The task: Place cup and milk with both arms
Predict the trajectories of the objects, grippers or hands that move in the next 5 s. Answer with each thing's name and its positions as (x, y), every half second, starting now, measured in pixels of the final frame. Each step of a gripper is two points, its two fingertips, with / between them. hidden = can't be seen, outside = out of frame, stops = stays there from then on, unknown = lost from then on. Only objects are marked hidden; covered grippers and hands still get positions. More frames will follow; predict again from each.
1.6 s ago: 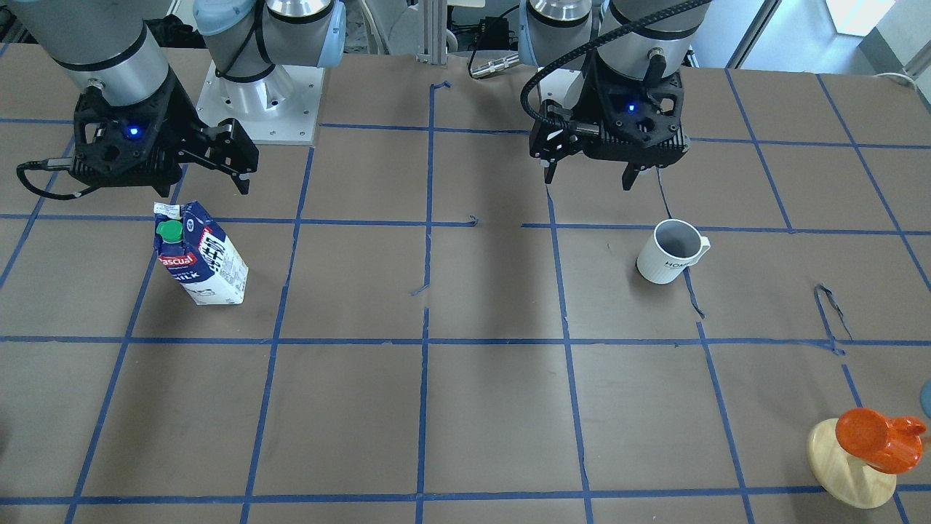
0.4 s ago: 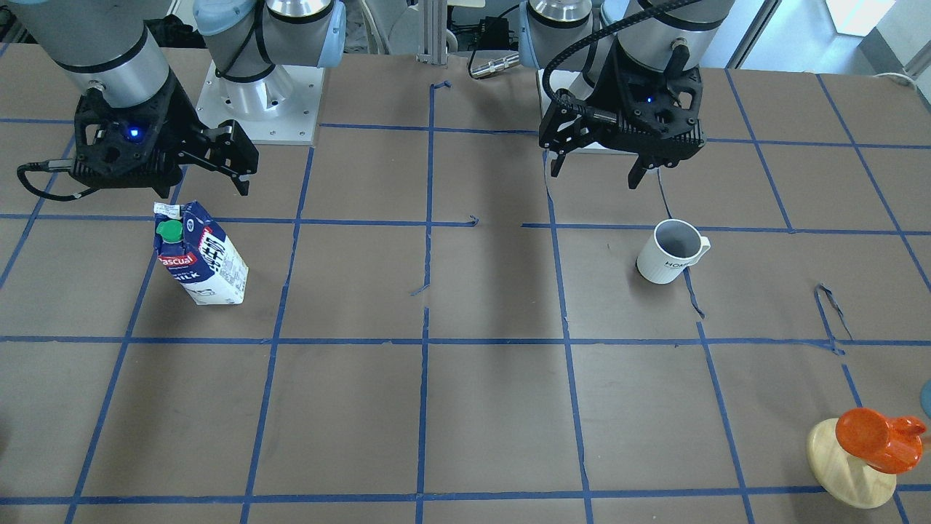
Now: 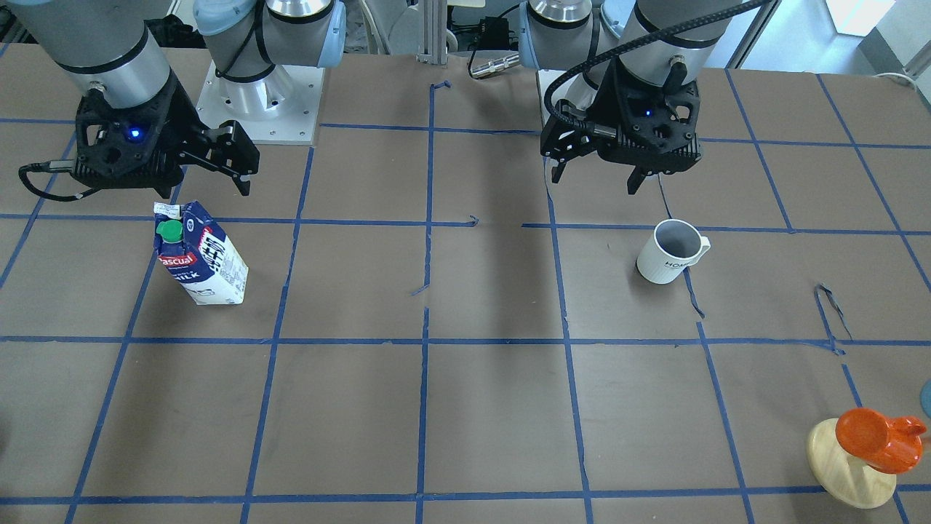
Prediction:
robot's left gripper: (627, 187)/(558, 177) (638, 186)/(569, 179) (654, 186)/(585, 180) (670, 187)/(599, 182) (666, 185)/(595, 180) (669, 180)/(598, 175) (675, 180)/(604, 175) (671, 217)/(615, 217) (671, 230)/(624, 231) (664, 240)/(625, 240) (648, 242)/(646, 242)
robot's right gripper: (244, 190)/(173, 193) (244, 191)/(173, 194) (244, 193)/(173, 195) (245, 192)/(174, 195) (247, 183)/(175, 186) (249, 175)/(178, 177) (244, 186)/(174, 189) (220, 213)/(148, 213) (207, 227)/(138, 228) (196, 234)/(132, 237) (198, 238)/(135, 240)

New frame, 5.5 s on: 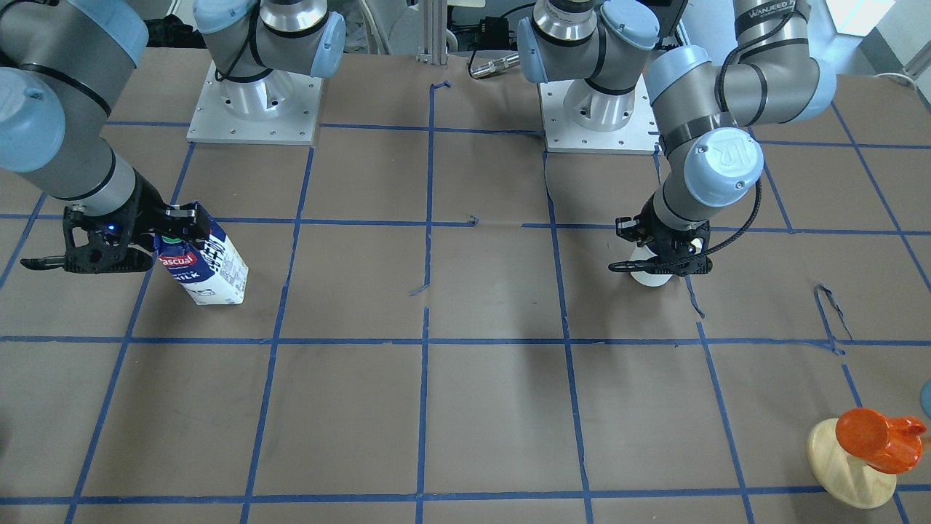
blue and white milk carton: (201, 255) (201, 253) (201, 252) (201, 256) (201, 261) (223, 259) (255, 254) (291, 247) (330, 241) (367, 235) (370, 241)
white mug: (660, 255) (605, 261) (550, 268) (500, 257) (450, 245) (433, 241) stops
robot's left gripper: (642, 242)/(640, 242) (611, 250)/(609, 250) (531, 246)/(529, 246) (448, 229)/(447, 229) (418, 223)/(416, 223) (415, 224)/(407, 223) (449, 215)/(398, 212) (532, 197)/(467, 191) (625, 183)/(558, 176) (659, 184)/(590, 175) (666, 192)/(596, 182)
robot's right gripper: (202, 243)/(154, 245) (194, 243)/(168, 243) (190, 238)/(167, 238) (178, 241)/(154, 241) (181, 246)/(157, 246) (198, 246)/(174, 246) (237, 240)/(214, 240) (301, 226)/(278, 225) (348, 211)/(327, 211) (365, 217)/(344, 216) (369, 226)/(349, 225)

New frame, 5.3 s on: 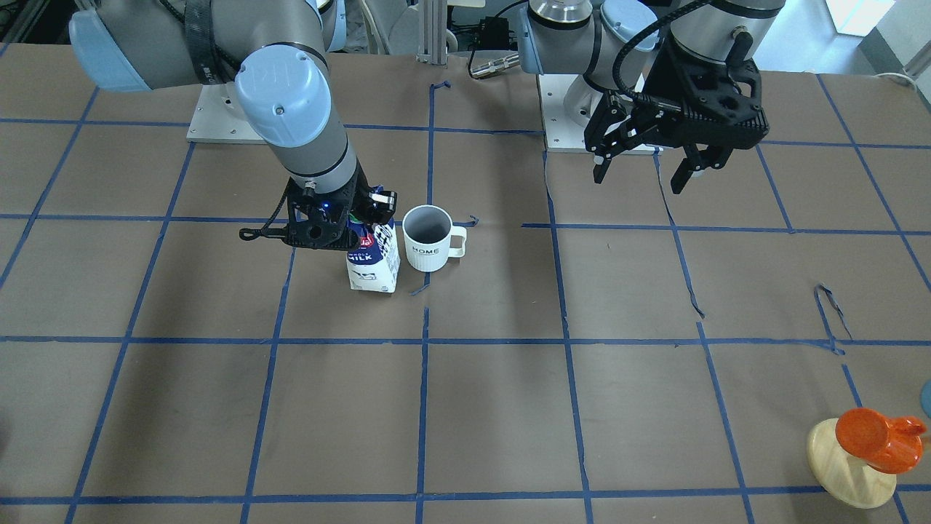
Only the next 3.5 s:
robot's left gripper: (670, 189)/(599, 180) (677, 180)/(606, 173) (676, 175)/(605, 168) (673, 167)/(603, 161) stops
robot's right gripper: (370, 226)/(349, 224) (377, 222)/(356, 222) (381, 220)/(346, 219) (363, 224)/(310, 225) (275, 215)/(205, 207) (218, 195)/(141, 182) (232, 172)/(155, 166) (236, 161)/(159, 157)

